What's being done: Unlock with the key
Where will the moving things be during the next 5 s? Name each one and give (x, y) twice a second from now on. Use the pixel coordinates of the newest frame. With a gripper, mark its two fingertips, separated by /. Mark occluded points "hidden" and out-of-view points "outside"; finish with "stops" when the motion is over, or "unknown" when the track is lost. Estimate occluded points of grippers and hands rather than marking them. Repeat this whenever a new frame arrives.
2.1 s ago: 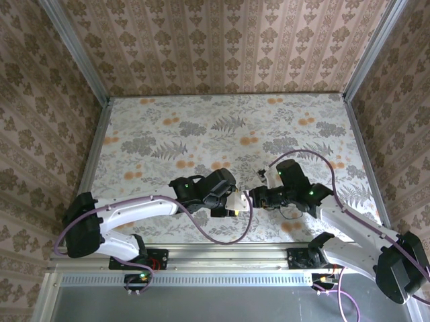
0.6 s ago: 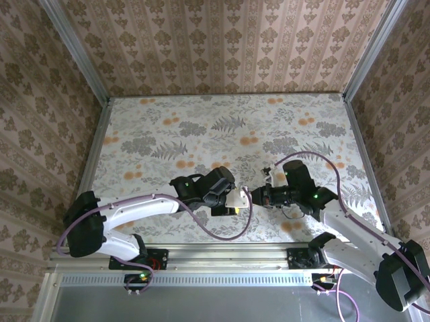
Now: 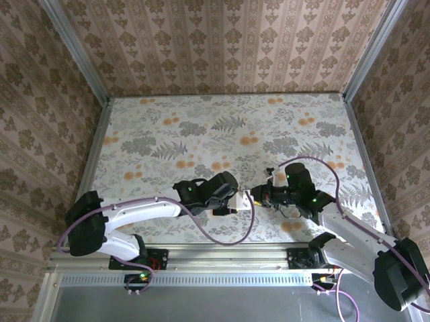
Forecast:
brass padlock: hidden (247, 196) (251, 201) (242, 207) (242, 207) (242, 207) (239, 207) (236, 204) (237, 196) (239, 185) (248, 162)
small metal key: hidden hidden hidden (239, 217) (239, 217) (239, 217) (236, 217) (233, 213) (235, 205) (239, 195) (251, 173)
robot's left gripper: (236, 193)/(236, 204) (239, 181)/(239, 191) (237, 185)/(237, 185) (225, 173)/(230, 187) (240, 193)/(256, 204) (230, 207)/(248, 213) (231, 206)/(247, 212) (237, 207)/(240, 209) (234, 180)/(235, 180) (236, 185)/(236, 185) (244, 165)/(244, 165)
robot's right gripper: (245, 197)/(246, 197) (249, 187)/(249, 187) (253, 188)/(255, 194) (258, 192)/(269, 204) (277, 185)/(298, 195) (276, 191)/(295, 200) (271, 193)/(290, 201) (268, 190)/(285, 197) (258, 196)/(273, 198) (249, 203)/(264, 204) (249, 185)/(264, 187)

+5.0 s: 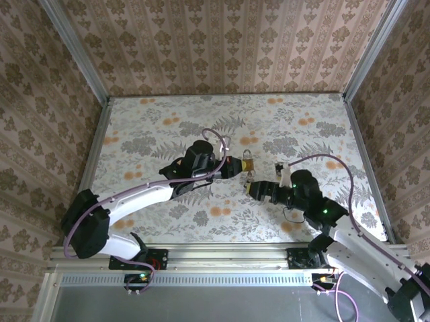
brass padlock: (248, 162) (251, 163) (253, 164) (255, 164) (256, 165) (256, 167) (254, 176) (252, 176) (249, 175) (248, 172) (247, 163)
small metal key: (251, 173) (253, 174) (255, 175) (256, 176) (255, 176) (254, 178) (252, 186) (251, 187) (249, 186) (249, 184) (249, 175)
robot's left gripper: (244, 165)/(244, 165) (248, 166)/(248, 166) (253, 171)/(253, 171) (248, 167)/(250, 167) (250, 168)/(254, 167) (250, 169)/(254, 168) (247, 181)/(252, 179) (246, 180)/(252, 177) (249, 179)/(253, 177) (249, 178)/(251, 177) (248, 167)/(249, 166)
robot's right gripper: (249, 186)/(263, 187) (263, 159)/(270, 168) (257, 165)/(260, 170) (260, 165)/(260, 166) (260, 166)/(260, 166) (261, 167)/(261, 167) (258, 178)/(258, 178) (256, 178)/(256, 178) (254, 174)/(254, 174) stops

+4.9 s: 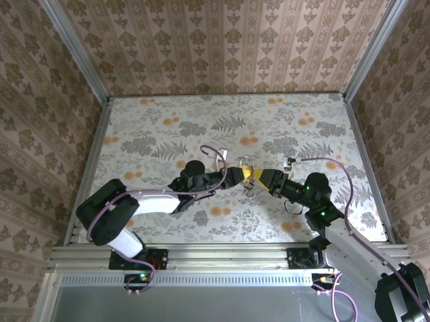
brass padlock: (247, 169) (248, 140) (247, 144) (245, 142) (234, 119) (226, 90) (234, 148) (236, 165) (237, 172) (230, 179) (221, 186)
small metal key: (249, 180) (250, 154) (250, 156) (249, 154) hidden hidden (232, 172) hidden hidden hidden hidden
robot's left gripper: (247, 173)/(249, 173) (250, 145)/(251, 145) (250, 148)/(250, 148) (248, 147)/(248, 148) (238, 124)/(239, 125) (231, 95)/(232, 97) (234, 155)/(235, 156) (239, 171)/(240, 173) (240, 181)/(242, 183) (223, 184)/(226, 186) (212, 193)/(215, 195)
robot's right gripper: (254, 173)/(256, 177) (250, 170)/(251, 172) (248, 159)/(248, 160) (246, 156)/(246, 156) (240, 131)/(239, 131) (236, 101)/(230, 104) (248, 125)/(257, 128) (233, 156)/(243, 157) (239, 166)/(249, 169) (240, 164)/(257, 170) (250, 173)/(269, 177)

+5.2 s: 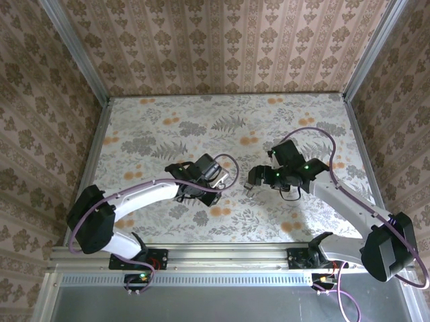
brass padlock: (220, 188) (234, 195) (228, 196) (222, 197) (229, 195) (222, 190) hidden (191, 201) (191, 201) (192, 201) (192, 204)
small metal key: hidden hidden hidden hidden (225, 206) (220, 201) hidden (185, 208) (185, 208) (185, 208) (186, 211)
robot's left gripper: (214, 196)/(216, 198) (230, 201)/(232, 203) (227, 194)/(229, 197) (219, 197)/(221, 199) (225, 199)/(227, 199) (219, 193)/(221, 193) (177, 200)/(180, 201) (185, 199)/(193, 205) (187, 186)/(199, 190) (187, 193)/(192, 193) (187, 201)/(192, 199)
robot's right gripper: (251, 180)/(270, 183) (238, 181)/(251, 184) (231, 187)/(244, 190) (236, 180)/(252, 186) (252, 177)/(270, 183) (253, 178)/(272, 184) (253, 183)/(272, 189) (255, 186)/(273, 191) (258, 190)/(277, 195) (253, 201)/(271, 203) (242, 185)/(259, 185)

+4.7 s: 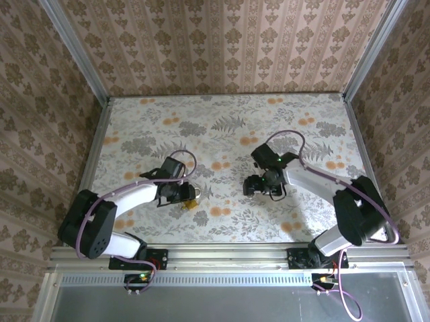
small dark padlock: (249, 187) (249, 187) (240, 192) (233, 206) (226, 222) (221, 236) (226, 223) (220, 218) stops
robot's left gripper: (188, 197)/(193, 196) (186, 198)/(191, 196) (170, 192)/(177, 189) (162, 191)/(169, 187) (158, 190)/(169, 184) (153, 179)/(166, 174) (152, 180)/(166, 176) (153, 184)/(166, 179) (157, 190)/(170, 185) (137, 177)/(156, 170) (119, 167)/(141, 161)
robot's right gripper: (248, 193)/(266, 193) (244, 188)/(257, 187) (241, 189)/(246, 187) (223, 221)/(224, 208) (219, 222)/(220, 221) (222, 233)/(223, 233) (232, 220)/(232, 220) (228, 214)/(230, 213) (225, 207)/(229, 205) (268, 169)/(294, 168) (293, 164)/(317, 166)

